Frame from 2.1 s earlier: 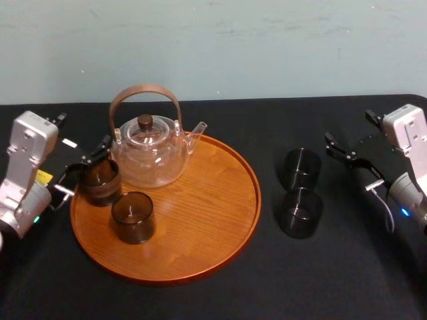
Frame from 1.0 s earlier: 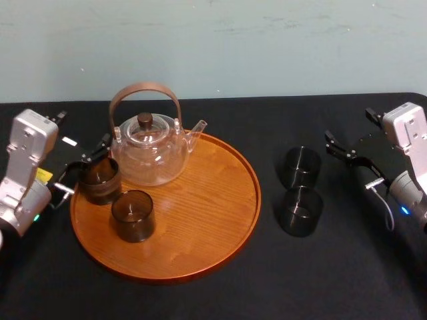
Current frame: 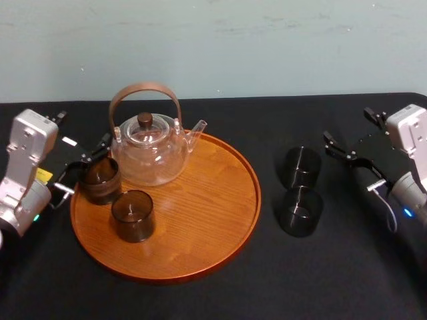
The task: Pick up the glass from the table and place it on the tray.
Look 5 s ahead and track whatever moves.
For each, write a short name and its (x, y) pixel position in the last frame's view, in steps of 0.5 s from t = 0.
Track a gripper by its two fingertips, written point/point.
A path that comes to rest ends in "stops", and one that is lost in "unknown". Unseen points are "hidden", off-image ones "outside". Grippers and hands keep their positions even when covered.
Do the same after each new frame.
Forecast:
robot's right gripper: (327, 130)/(366, 109) (330, 148)/(369, 123) (315, 198)/(350, 169) (310, 210)/(344, 182) (303, 225)/(335, 198) (298, 229)/(330, 203) (295, 224)/(325, 199) (291, 216)/(321, 192) (283, 214)/(312, 191) (280, 213)/(309, 190) (281, 212)/(308, 191)

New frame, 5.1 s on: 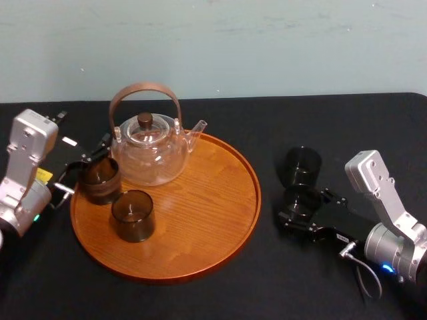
smoky glass cup: (300, 209) (285, 205) (248, 206) (219, 208) (209, 211) (203, 215) (198, 218) stops
robot's right gripper: (281, 212)/(308, 191) (265, 210)/(291, 185) (229, 212)/(253, 184) (198, 215)/(222, 186) (183, 221)/(206, 192) (182, 224)/(205, 195) (181, 225)/(206, 193) (183, 213)/(209, 179) (213, 188)/(242, 154) (275, 184)/(307, 157) (314, 184)/(349, 163)

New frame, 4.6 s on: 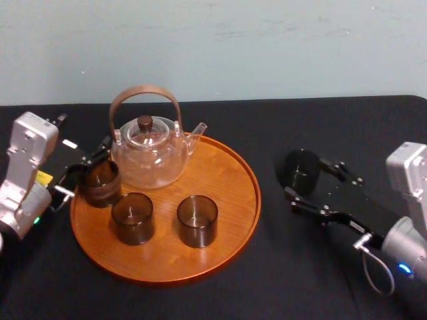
smoky glass cup: (301, 171) (301, 171) (301, 171) (299, 170) (296, 170) (294, 170) (294, 170) (294, 170) (294, 170) (294, 168) (288, 160)
robot's right gripper: (288, 183)/(321, 158) (317, 183)/(352, 163) (314, 174)/(348, 157) (294, 173)/(326, 155) (283, 175)/(313, 156) (278, 166)/(309, 147) (277, 164)/(307, 146) (277, 164)/(308, 145) (278, 163)/(306, 146) (278, 163)/(306, 146) (274, 152)/(302, 134)

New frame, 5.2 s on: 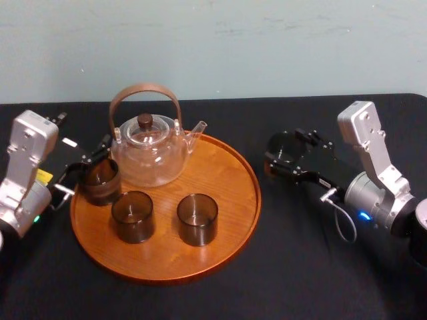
smoky glass cup: (284, 155) (263, 158) (247, 161) (233, 165) (230, 167) (228, 169) stops
robot's right gripper: (267, 150)/(296, 129) (246, 152)/(274, 130) (229, 156)/(255, 133) (215, 161)/(240, 137) (211, 162)/(237, 138) (211, 163)/(236, 139) (209, 165)/(234, 141) (208, 166)/(236, 140) (209, 161)/(237, 134) (242, 134)/(274, 107) (302, 137)/(337, 115)

